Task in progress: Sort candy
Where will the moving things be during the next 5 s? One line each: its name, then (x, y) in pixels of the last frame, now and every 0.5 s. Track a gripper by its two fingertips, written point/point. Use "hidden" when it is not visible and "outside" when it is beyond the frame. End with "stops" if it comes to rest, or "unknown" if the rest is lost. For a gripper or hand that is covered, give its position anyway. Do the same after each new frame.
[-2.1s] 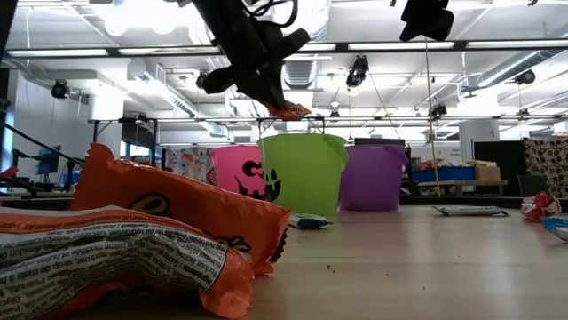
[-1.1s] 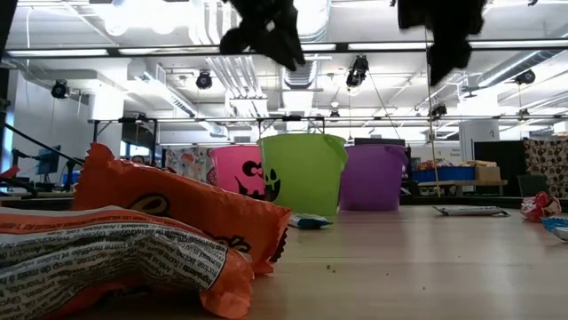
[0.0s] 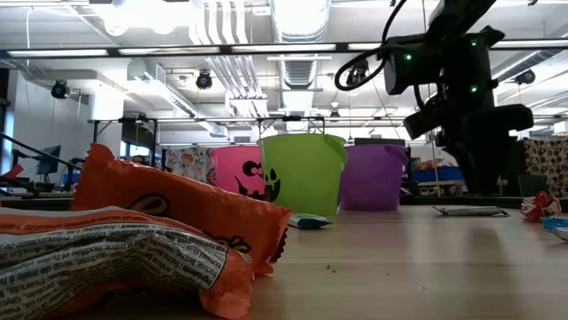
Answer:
white and blue candy bar: (471, 211) (472, 211) (474, 211) (469, 208) (456, 202) (454, 217) (454, 217) (454, 217) (454, 217) (452, 215) (447, 210)
robot's right gripper: (484, 192)/(474, 191) (500, 219)/(487, 212) (499, 229)/(496, 228) (477, 179)/(477, 179) (389, 85)/(389, 85) (427, 130)/(427, 131) (437, 171)/(438, 181) (435, 198)/(432, 199) (433, 211)/(435, 212) (430, 223)/(431, 223) (427, 210)/(427, 210)

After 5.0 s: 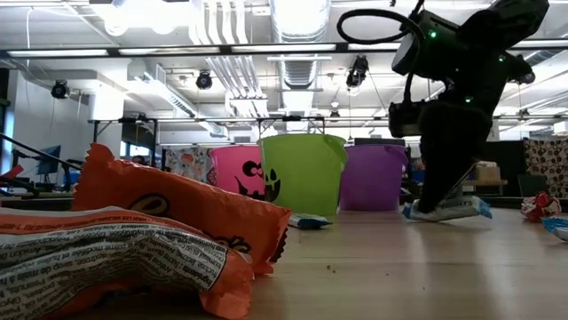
white and blue candy bar: (447, 210) (406, 122) (353, 93) (357, 127) (364, 144) hidden hidden hidden hidden hidden hidden
robot's left gripper: outside outside outside outside outside (198, 1)/outside (173, 49)/(180, 46) (157, 102)/(165, 99) (119, 184)/(128, 183) (107, 194)/(117, 193) (89, 201)/(111, 202)
robot's right gripper: (427, 210)/(427, 210) (382, 118)/(383, 119) (323, 72)/(324, 73) (358, 138)/(358, 138) (356, 144)/(359, 144) (358, 129)/(363, 128) (359, 85)/(364, 88) (363, 62)/(367, 66) (363, 71)/(367, 75) stops

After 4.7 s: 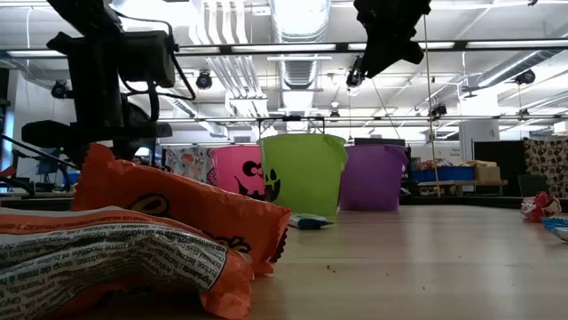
red candy packet: hidden hidden hidden hidden (224, 96) (243, 116) (251, 127) (251, 131) hidden hidden hidden
robot's left gripper: (102, 193)/(116, 193) (90, 210)/(112, 211) (104, 211)/(108, 212) (134, 157)/(136, 158) (230, 89)/(232, 89) (245, 114)/(246, 113) (248, 135)/(250, 134) (249, 134)/(253, 132) (243, 136)/(251, 131) (226, 126)/(238, 116) (189, 84)/(205, 68)

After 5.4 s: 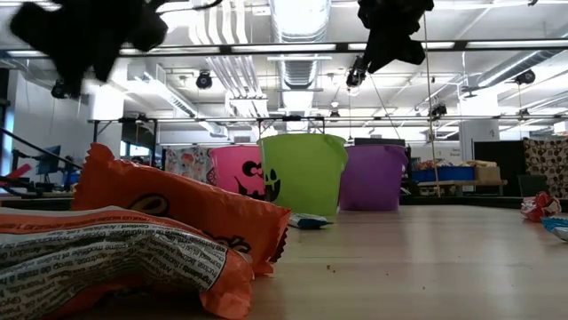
orange candy packet: hidden hidden hidden hidden (93, 128) (248, 77) (286, 103) hidden hidden hidden hidden
robot's left gripper: (72, 97)/(95, 87) outside outside outside (109, 145)/(109, 145) (276, 71)/(276, 71) (295, 109)/(295, 109) (307, 116)/(308, 116) (299, 116)/(302, 117) (286, 74)/(289, 72) (284, 2)/outside
robot's right gripper: (365, 65)/(369, 71) (364, 64)/(369, 71) (364, 64)/(369, 70) (364, 64)/(369, 71) (364, 64)/(368, 70) (365, 52)/(369, 59) (374, 30)/(378, 38) (374, 25)/(378, 34) (376, 26)/(380, 34) outside/(389, 9) outside

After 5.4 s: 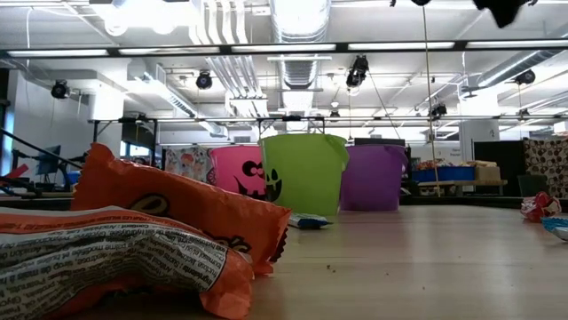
white and blue candy bar: (561, 230) (561, 230) (561, 230) (558, 234) (548, 233) (520, 236) (515, 238) (515, 238) (516, 238) (508, 235) (457, 228)
robot's left gripper: outside outside outside outside outside outside outside outside outside stops
robot's right gripper: (488, 8)/(506, 23) outside outside outside outside (406, 91)/(411, 94) (446, 73)/(441, 78) (481, 152)/(450, 163) (472, 216)/(436, 221) (461, 229)/(459, 229) (395, 129)/(395, 129)

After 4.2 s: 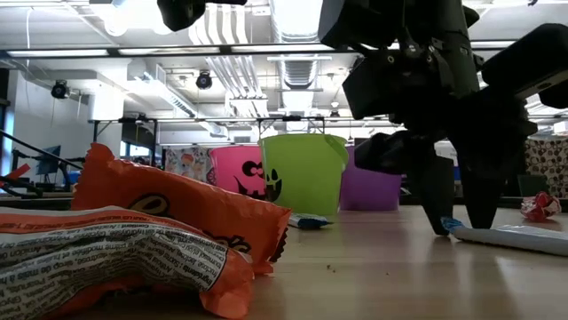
white and blue candy bar: (517, 238) (502, 233) (427, 225) (352, 218) (337, 216) (374, 214) (414, 219) (407, 222) (405, 223) (403, 223) (397, 223)
robot's left gripper: outside (244, 0)/outside (249, 2)/outside (251, 7)/outside (250, 8)/outside (249, 12)/outside (249, 17)/(253, 0) (249, 19)/(254, 3) stops
robot's right gripper: (473, 228)/(444, 232) (444, 206)/(444, 206) (377, 87)/(377, 87) (361, 77)/(361, 77) (341, 176)/(341, 176) (383, 211)/(383, 211) (408, 162)/(408, 162) (438, 215)/(438, 215) (447, 168)/(447, 168) (431, 189)/(403, 187) (425, 235)/(398, 234)

